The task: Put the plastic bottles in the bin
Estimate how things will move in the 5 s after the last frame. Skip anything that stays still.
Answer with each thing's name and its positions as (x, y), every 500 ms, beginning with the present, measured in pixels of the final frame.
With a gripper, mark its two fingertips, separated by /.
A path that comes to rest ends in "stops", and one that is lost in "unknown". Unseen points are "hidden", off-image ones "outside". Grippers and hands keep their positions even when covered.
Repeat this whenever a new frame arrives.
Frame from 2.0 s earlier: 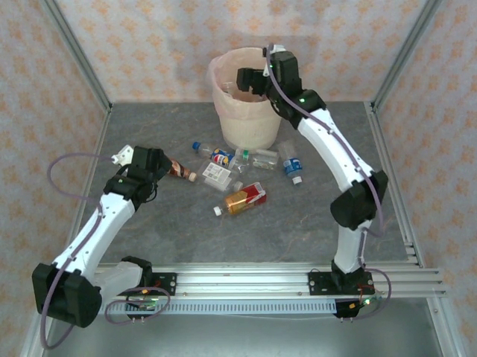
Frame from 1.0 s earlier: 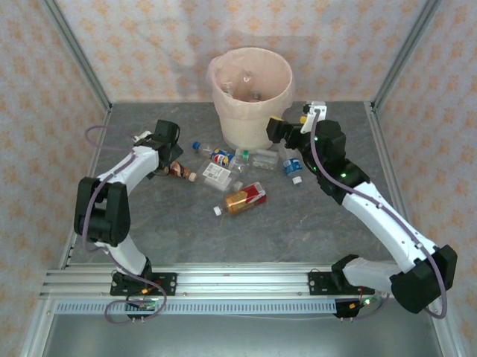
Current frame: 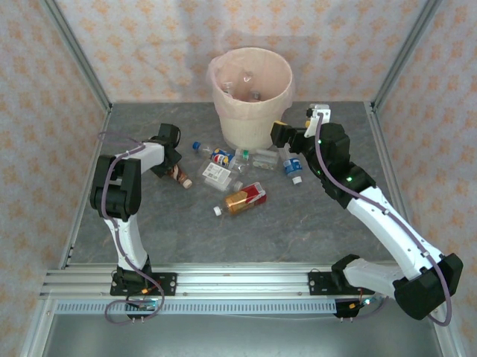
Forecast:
small brown-label bottle: (176, 172) (172, 157) (183, 111) (203, 67) (238, 69) (258, 93) stops
blue-label bottle with white cap: (291, 161) (291, 161) (291, 161) (291, 161) (291, 161) (291, 161) (291, 161) (289, 161) (289, 160) (293, 160) (292, 144)
left gripper: (180, 158)/(162, 176) (177, 145)/(162, 158) (188, 98)/(171, 111) (206, 49)/(192, 64) (240, 35)/(219, 48) (252, 44)/(221, 53) (233, 62)/(201, 72) (198, 106)/(165, 119) (173, 134)/(143, 151) (170, 145)/(142, 164) (174, 148)/(147, 168)
right gripper: (279, 123)/(310, 122) (281, 123)/(312, 123) (284, 126)/(315, 129) (288, 127)/(319, 134) (291, 125)/(322, 134) (290, 134)/(320, 141) (282, 151)/(311, 155) (277, 152)/(305, 156) (279, 152)/(302, 157) (285, 151)/(304, 158) (285, 132)/(304, 139)

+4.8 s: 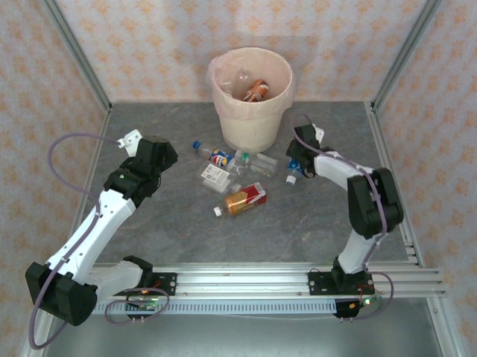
blue-label bottle with white cap: (297, 161) (285, 119) (274, 78) (260, 77) hidden hidden hidden hidden hidden hidden hidden
red and gold label bottle: (242, 199) (242, 199) (242, 199) (242, 199) (242, 199) (242, 199) (242, 199) (241, 198) (239, 193) (237, 189) (240, 149)
left gripper: (173, 147)/(146, 167) (175, 149)/(148, 170) (176, 151)/(150, 173) (177, 153)/(151, 174) (181, 157)/(156, 178) (192, 163)/(167, 183) (198, 166)/(172, 187) (193, 167)/(167, 188) (192, 168)/(166, 189) stops
right gripper: (289, 151)/(308, 158) (279, 104)/(299, 111) (269, 58)/(289, 65) (250, 59)/(275, 61) (244, 67)/(271, 62) (252, 110)/(277, 97) (255, 176)/(265, 154) (249, 208)/(242, 183) (248, 206)/(243, 180) (247, 204)/(243, 177) (242, 162)/(252, 143)

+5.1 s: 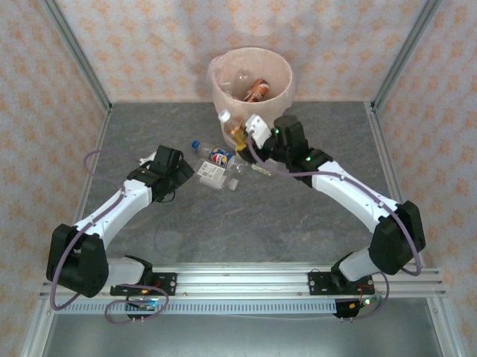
red and gold label bottle: (241, 136) (251, 42) (249, 59) (254, 67) (259, 74) stops
square clear bottle with white label: (214, 176) (214, 176) (214, 176) (214, 176) (214, 176) (214, 176) (213, 178) (209, 183) (199, 187) (198, 162) (216, 97)
left gripper: (193, 170)/(168, 191) (195, 170)/(169, 191) (194, 170)/(168, 191) (201, 170)/(176, 192) (209, 170)/(183, 192) (216, 165)/(186, 194) (219, 165)/(190, 193) (218, 168)/(190, 194) (213, 175)/(181, 192) (211, 148)/(183, 162) (227, 82)/(200, 95)
right gripper: (240, 149)/(256, 132) (247, 57)/(264, 46) (246, 74)/(262, 61) (252, 69)/(274, 59) (259, 64)/(286, 56) (278, 94)/(309, 92) (282, 104)/(313, 104) (285, 112)/(317, 113) (285, 113)/(317, 115) (290, 116)/(321, 121) (297, 115)/(328, 124)

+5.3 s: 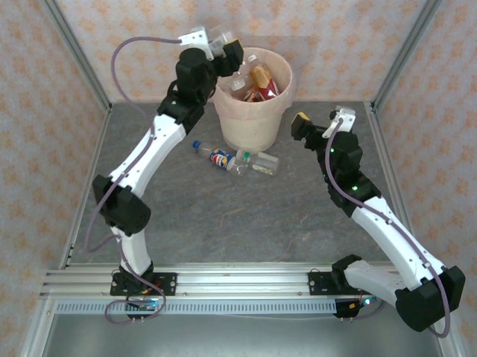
square clear bottle with white label: (227, 58) (233, 70) (237, 72) stops
clear bottle with green neck band: (259, 162) (259, 162) (259, 162) (259, 162) (258, 162) (258, 163) (259, 166) (258, 165) (249, 140) (256, 72) (264, 76)
left gripper: (236, 42)/(209, 56) (245, 41)/(214, 50) (229, 46)/(197, 54) (211, 70)/(178, 80) (203, 101)/(172, 115) (202, 105)/(172, 120) (198, 111)/(169, 127) (192, 121)/(163, 139) (183, 130)/(156, 150) (178, 138)/(152, 158) (180, 142)/(154, 163)
right gripper: (301, 115)/(332, 126) (305, 115)/(336, 128) (300, 118)/(332, 128) (285, 142)/(309, 137) (268, 176)/(279, 150) (267, 179)/(276, 153) (269, 181)/(276, 159) (268, 181)/(276, 163) (256, 157)/(269, 141) (254, 93)/(273, 84) (259, 72)/(284, 68)

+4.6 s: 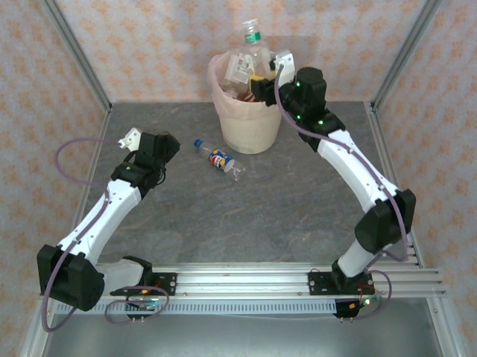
clear bottle with green neck band: (259, 57) (265, 81) (266, 95) stops
Pepsi bottle with blue cap: (221, 159) (221, 159) (221, 159) (221, 159) (220, 159) (215, 161) (203, 149) (192, 115) (213, 72) (239, 62) (256, 73)
left gripper: (177, 139)/(151, 160) (180, 142)/(155, 164) (195, 143)/(169, 166) (222, 142)/(195, 169) (229, 148)/(203, 172) (225, 153)/(203, 170) (213, 144)/(194, 156) (202, 110)/(184, 119) (221, 70)/(204, 76) (245, 58)/(224, 54) (262, 63)/(231, 46)
right gripper: (254, 79)/(275, 71) (260, 70)/(286, 68) (272, 79)/(301, 78) (291, 109)/(323, 111) (306, 118)/(338, 124) (306, 119)/(338, 125) (306, 120)/(338, 126) (306, 120)/(338, 127) (308, 119)/(340, 128) stops

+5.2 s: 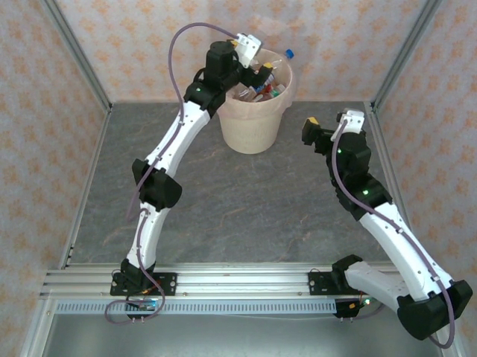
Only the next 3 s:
left gripper: (268, 65)/(234, 42) (253, 63)/(217, 51) (238, 94)/(201, 89) (179, 136)/(143, 143) (154, 164)/(117, 174) (168, 166)/(130, 173) (168, 165)/(133, 173)
right gripper: (312, 119)/(344, 129) (312, 119)/(343, 130) (317, 118)/(347, 132) (333, 144)/(364, 160) (332, 160)/(369, 175) (322, 161)/(360, 173) (321, 161)/(357, 171)

